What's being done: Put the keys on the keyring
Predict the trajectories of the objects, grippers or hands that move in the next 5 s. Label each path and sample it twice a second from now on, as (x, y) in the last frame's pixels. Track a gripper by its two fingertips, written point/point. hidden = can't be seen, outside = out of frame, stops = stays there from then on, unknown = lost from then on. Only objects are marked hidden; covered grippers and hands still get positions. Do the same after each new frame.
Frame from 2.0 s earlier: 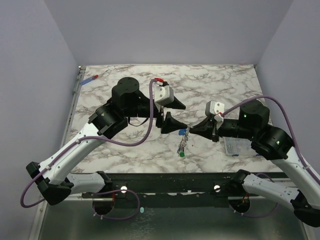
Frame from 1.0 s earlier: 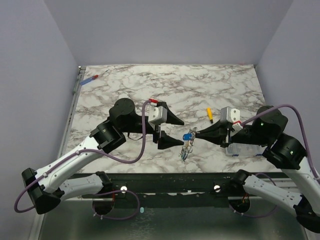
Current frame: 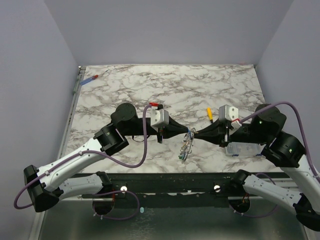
robot's left gripper: (188, 131)/(189, 131) (182, 130)/(183, 132) (183, 127)/(184, 138) (186, 132)/(185, 143) (186, 140)/(186, 140) (182, 137)/(182, 137) (178, 131)/(179, 144) (175, 113)/(178, 131) (194, 120)/(194, 129) (194, 122)/(194, 131) (195, 125)/(195, 134)

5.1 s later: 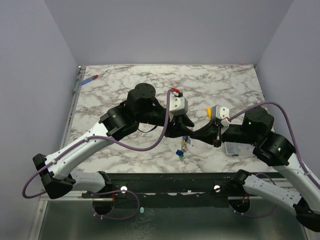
metal keyring with colored keys: (184, 146) (185, 145) (185, 146) (182, 144) (182, 144) (182, 146) (181, 144) (188, 140) (190, 136) (192, 139) (191, 144)
robot's left gripper: (195, 126)/(195, 134) (194, 131)/(194, 131) (192, 130)/(192, 130) (190, 130)/(190, 130) (190, 130)/(190, 130) (189, 129)/(189, 129) (190, 126)/(190, 133) (186, 110)/(189, 125) (185, 106)/(189, 119) (195, 114)/(195, 122) (198, 124)/(197, 130)
robot's right gripper: (191, 135)/(191, 135) (191, 133)/(191, 133) (193, 139)/(195, 127) (191, 134)/(193, 126) (188, 132)/(189, 127) (188, 130)/(188, 129) (189, 130)/(189, 130) (196, 127)/(196, 127) (199, 121)/(199, 121) (199, 124)/(199, 124) (199, 134)/(199, 134)

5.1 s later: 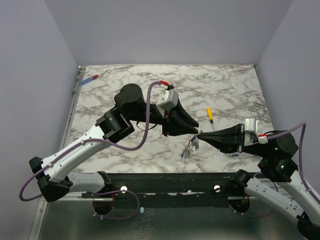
metal keyring with colored keys: (191, 145) (191, 151) (190, 148) (190, 148) (191, 147) (192, 147) (192, 146) (189, 145) (187, 146) (183, 148) (182, 148)
robot's left gripper: (199, 126)/(198, 131) (199, 125)/(199, 133) (198, 126)/(198, 133) (198, 128)/(197, 133) (198, 129)/(197, 133) (197, 131)/(197, 131) (197, 131)/(197, 131) (196, 130)/(196, 130) (190, 133)/(190, 133) (185, 135)/(185, 135) (184, 135)/(184, 135)
robot's right gripper: (199, 134)/(199, 134) (198, 135)/(198, 135) (197, 135)/(197, 135) (197, 134)/(197, 134) (197, 133)/(197, 133) (197, 133)/(197, 133) (201, 133)/(203, 126) (200, 131)/(204, 120) (194, 134)/(197, 122) (193, 136)/(195, 126) (188, 138)/(188, 131)

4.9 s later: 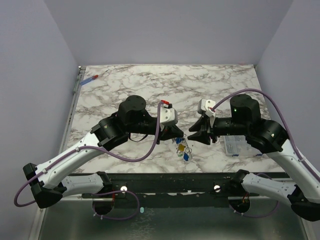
robot's left gripper: (184, 135)/(184, 135) (184, 135)/(184, 135) (184, 135)/(184, 135) (183, 135)/(183, 135) (183, 136)/(183, 136) (184, 135)/(184, 135) (184, 133)/(184, 133) (184, 122)/(186, 135) (178, 111)/(181, 120) (190, 118)/(190, 125) (195, 127)/(193, 136)
robot's right gripper: (188, 138)/(189, 131) (186, 138)/(187, 133) (184, 136)/(184, 132) (182, 136)/(182, 133) (182, 138)/(182, 132) (182, 137)/(182, 133) (182, 135)/(182, 135) (183, 136)/(183, 136) (190, 131)/(190, 131) (195, 131)/(195, 131) (194, 134)/(194, 134)

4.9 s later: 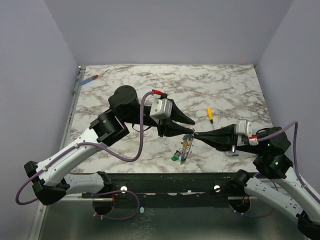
metal keyring with colored keys: (185, 148) (186, 148) (186, 146) (189, 140) (188, 151) (190, 147) (190, 146) (190, 145) (189, 145) (191, 143) (191, 143)
robot's left gripper: (195, 124)/(194, 131) (194, 129)/(193, 135) (194, 131)/(194, 131) (190, 123)/(190, 133) (186, 110)/(187, 123) (199, 116)/(199, 125) (200, 121)/(199, 130) (201, 121)/(201, 128) (202, 121)/(201, 130) (201, 126)/(200, 128) (199, 126)/(199, 126)
robot's right gripper: (194, 134)/(194, 134) (195, 135)/(195, 134) (196, 133)/(197, 133) (197, 130)/(197, 130) (196, 135)/(196, 135) (197, 134)/(197, 134) (197, 130)/(197, 130) (198, 130)/(198, 130) (197, 129)/(197, 128) (198, 129)/(198, 129) (200, 132)/(202, 125)

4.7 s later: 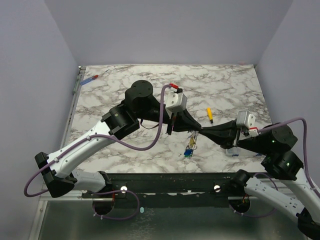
metal keyring with colored keys: (191, 143) (191, 142) (191, 142) (191, 143) (190, 145) (187, 145) (191, 143) (196, 141) (200, 139) (201, 135) (201, 129)
robot's left gripper: (201, 127)/(201, 127) (198, 126)/(198, 126) (196, 126)/(196, 126) (196, 127)/(196, 127) (195, 128)/(195, 128) (195, 129)/(195, 129) (196, 121)/(197, 131) (195, 111)/(197, 116) (209, 119)/(210, 125) (209, 120)/(210, 123) (202, 123)/(204, 127)
robot's right gripper: (199, 129)/(199, 129) (205, 133)/(209, 121) (197, 132)/(200, 121) (195, 132)/(196, 126) (193, 131)/(195, 127) (194, 130)/(194, 130) (196, 130)/(196, 130) (202, 127)/(203, 127) (207, 124)/(207, 124) (208, 123)/(208, 123) (208, 117)/(208, 117)

